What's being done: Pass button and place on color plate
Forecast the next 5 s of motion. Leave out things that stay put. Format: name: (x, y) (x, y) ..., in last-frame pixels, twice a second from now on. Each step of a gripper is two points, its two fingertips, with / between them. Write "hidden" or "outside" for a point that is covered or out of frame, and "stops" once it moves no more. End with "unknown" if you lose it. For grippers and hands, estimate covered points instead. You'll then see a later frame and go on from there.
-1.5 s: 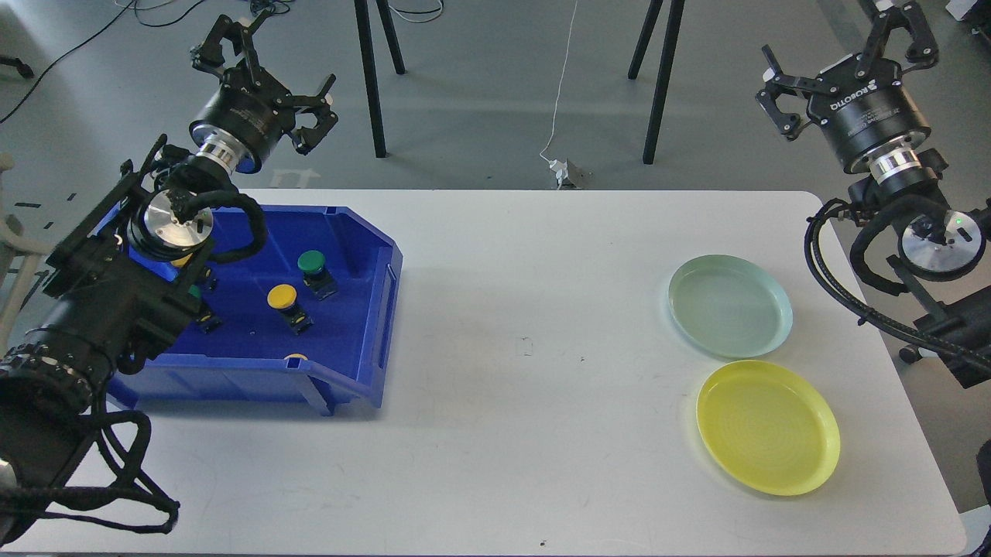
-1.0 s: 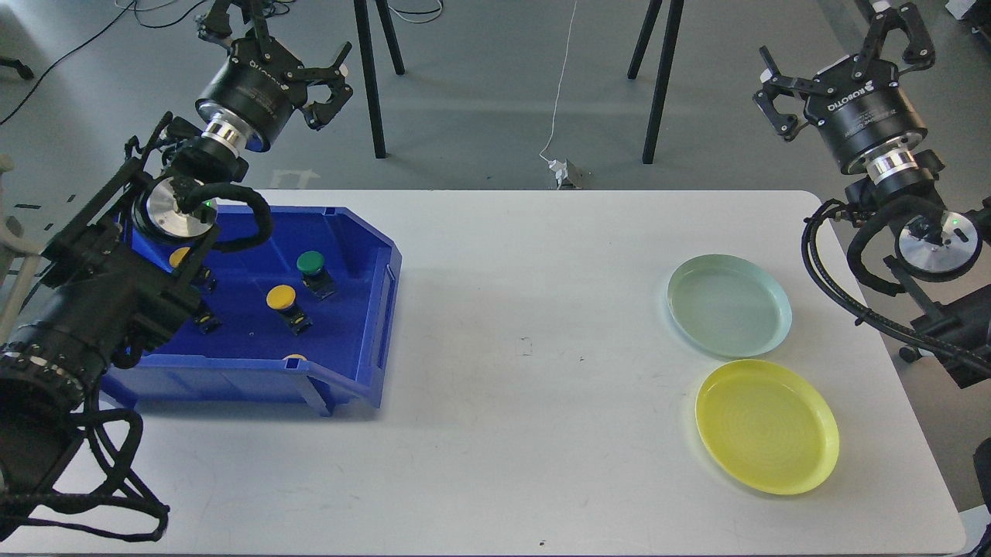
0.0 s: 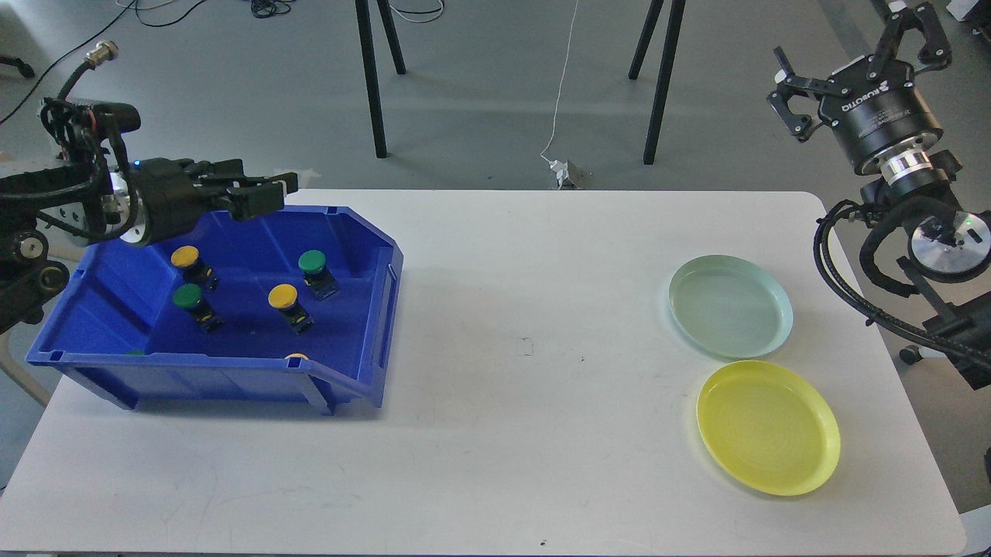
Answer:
green push button: (195, 306) (195, 306) (195, 306) (195, 306) (193, 300) (184, 285) (181, 256) (341, 76) (529, 88) (549, 101) (563, 113)
robot's left gripper: (287, 192)/(237, 181) (225, 273)/(173, 252) (213, 296)/(161, 280) (205, 310)/(166, 299) (206, 311)/(180, 303) (207, 304)/(188, 298) (161, 239)/(139, 231) (351, 66)/(335, 72) (514, 91)/(501, 102) (545, 104)/(530, 116) (560, 113)/(544, 123)
robot's right gripper: outside/(783, 45) outside/(780, 48) outside/(779, 49) outside/(775, 53) (862, 7)/(778, 59) (868, 8)/(784, 60) (873, 5)/(788, 57) (810, 32)/(737, 93) (661, 62)/(611, 128) (619, 69)/(577, 129) (575, 101)/(564, 119)

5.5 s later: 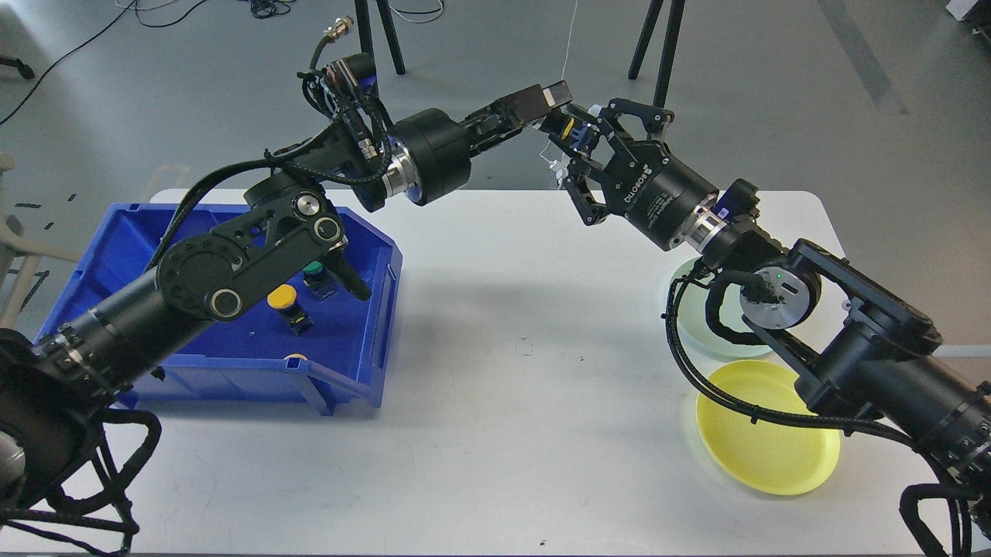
green push button: (571, 124) (606, 128) (734, 202) (713, 256) (691, 310) stops
robot's left gripper: (563, 104)/(531, 125) (549, 72)/(513, 104) outside/(450, 61) outside/(445, 63) outside/(440, 66) outside/(407, 51) (348, 13)/(332, 64) (309, 224)/(263, 198) (303, 299)/(262, 270) (297, 305)/(271, 287) (293, 310)/(276, 298)
robot's right gripper: (565, 108)/(555, 125) (630, 96)/(619, 114) (757, 215)/(751, 229) (762, 267)/(754, 291) (769, 250)/(752, 294) outside/(933, 174) outside outside/(946, 120) outside/(940, 130) outside/(930, 132) outside/(932, 132)

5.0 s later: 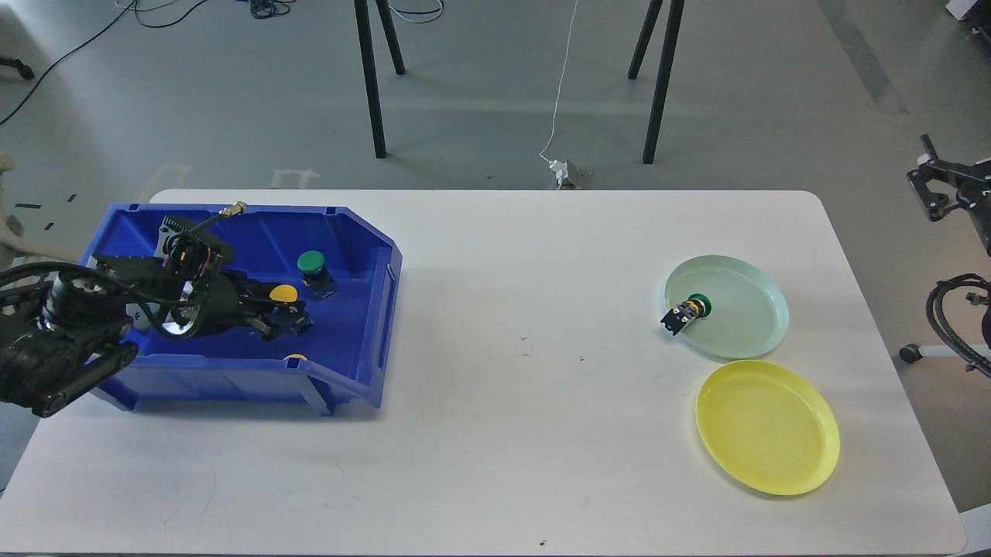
yellow push button: (290, 306) (291, 271) (329, 166) (515, 120) (533, 135) (542, 136) (541, 136) (612, 138) (697, 162) (768, 364) (769, 402)
robot's left gripper: (293, 310)/(276, 298) (291, 290)/(277, 280) (298, 145)/(285, 145) (502, 125)/(490, 128) (518, 138)/(505, 140) (526, 137)/(514, 139) (529, 137)/(510, 140) (531, 126)/(494, 134) outside/(446, 52) outside/(375, 44) outside/(357, 37)
robot's right gripper: outside/(932, 132) outside/(932, 133) (935, 87)/(858, 137) (696, 108)/(657, 168) (613, 113)/(576, 174) (558, 130)/(542, 161) (554, 130)/(546, 146) (558, 127)/(548, 144) (726, 151)/(718, 168) (796, 373)/(796, 389) (765, 393)/(764, 440)

